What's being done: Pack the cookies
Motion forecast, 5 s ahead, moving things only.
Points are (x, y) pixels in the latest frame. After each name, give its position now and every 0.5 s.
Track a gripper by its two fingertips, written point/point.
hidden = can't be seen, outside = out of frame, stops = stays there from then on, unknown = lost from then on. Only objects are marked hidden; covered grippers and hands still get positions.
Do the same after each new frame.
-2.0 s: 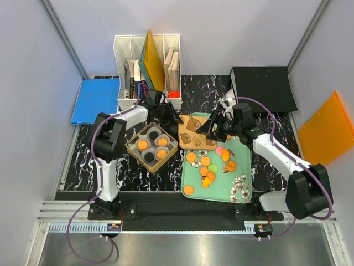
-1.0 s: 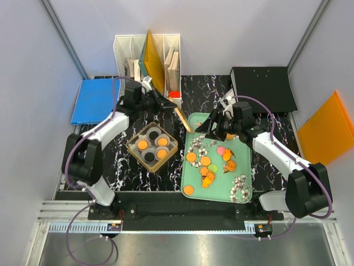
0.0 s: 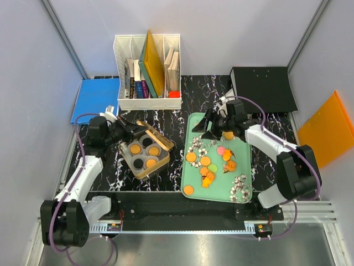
yellow bear-print tin lid: (155, 136) (153, 130) (158, 98) (169, 95) (173, 101) (176, 105) (176, 108) (175, 112) (173, 115) (169, 123) (163, 132)
robot's left gripper: (146, 128)/(146, 128) (146, 123)/(146, 123) (147, 91)/(147, 91) (153, 87)/(153, 87) (155, 93)/(155, 93) (156, 98)/(155, 97) (158, 104)/(156, 100) (150, 115)/(148, 110) (134, 116)/(132, 111) (112, 140)/(112, 140) (118, 164)/(118, 164)
robot's right gripper: (193, 131)/(201, 136) (187, 122)/(195, 128) (185, 115)/(192, 122) (197, 97)/(196, 108) (189, 97)/(187, 107) (185, 106)/(185, 110) (186, 107)/(186, 108) (185, 109)/(185, 110) (185, 111)/(185, 112) (177, 121)/(177, 122) (172, 126)/(172, 126)

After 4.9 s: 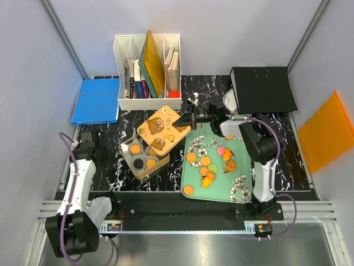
yellow bear-print tin lid: (164, 131) (161, 137) (156, 143) (155, 147) (155, 148) (155, 148) (154, 148) (155, 147) (148, 149) (147, 150) (150, 147)
robot's left gripper: (116, 161)/(116, 161) (121, 169)/(121, 169) (124, 170)/(124, 170) (126, 168)/(126, 168) (127, 169)/(127, 169) (129, 168)/(129, 168) (129, 168)/(129, 168) stops
robot's right gripper: (173, 126)/(173, 127) (169, 130)/(169, 131) (166, 138)/(166, 139) (163, 142)/(166, 146) (166, 144)/(171, 148) (163, 144)/(169, 148) (160, 144)/(169, 148) (165, 144)/(176, 146) (159, 144)/(168, 145) (158, 149)/(171, 149) (163, 144)/(177, 143)

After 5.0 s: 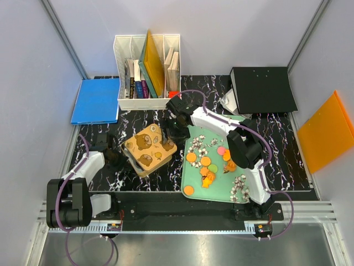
robot's right gripper: (163, 144)/(178, 143) (163, 144)/(172, 143) (158, 146)/(166, 145) (175, 127)/(179, 127) (178, 133)/(178, 133) (169, 139)/(169, 139) (172, 137)/(172, 137) (178, 135)/(178, 135) (172, 142)/(172, 142) stops

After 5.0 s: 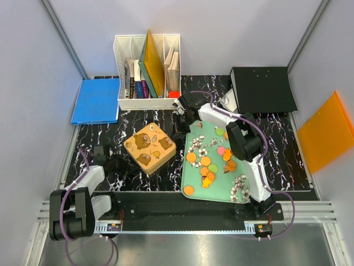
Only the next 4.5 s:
robot's left gripper: (138, 167)/(138, 167) (138, 167)/(138, 167) (133, 169)/(133, 169) (126, 165)/(126, 165) (121, 153)/(121, 153) (130, 140)/(130, 140) (140, 139)/(140, 139) (151, 161)/(151, 161) (150, 153)/(150, 153) (140, 132)/(143, 130)
robot's right gripper: (171, 140)/(171, 140) (172, 141)/(172, 141) (181, 132)/(184, 132) (166, 119)/(166, 119) (155, 135)/(155, 135) (156, 138)/(156, 138) (156, 140)/(156, 140) (156, 140)/(156, 140) (157, 140)/(157, 140) (163, 119)/(168, 119)

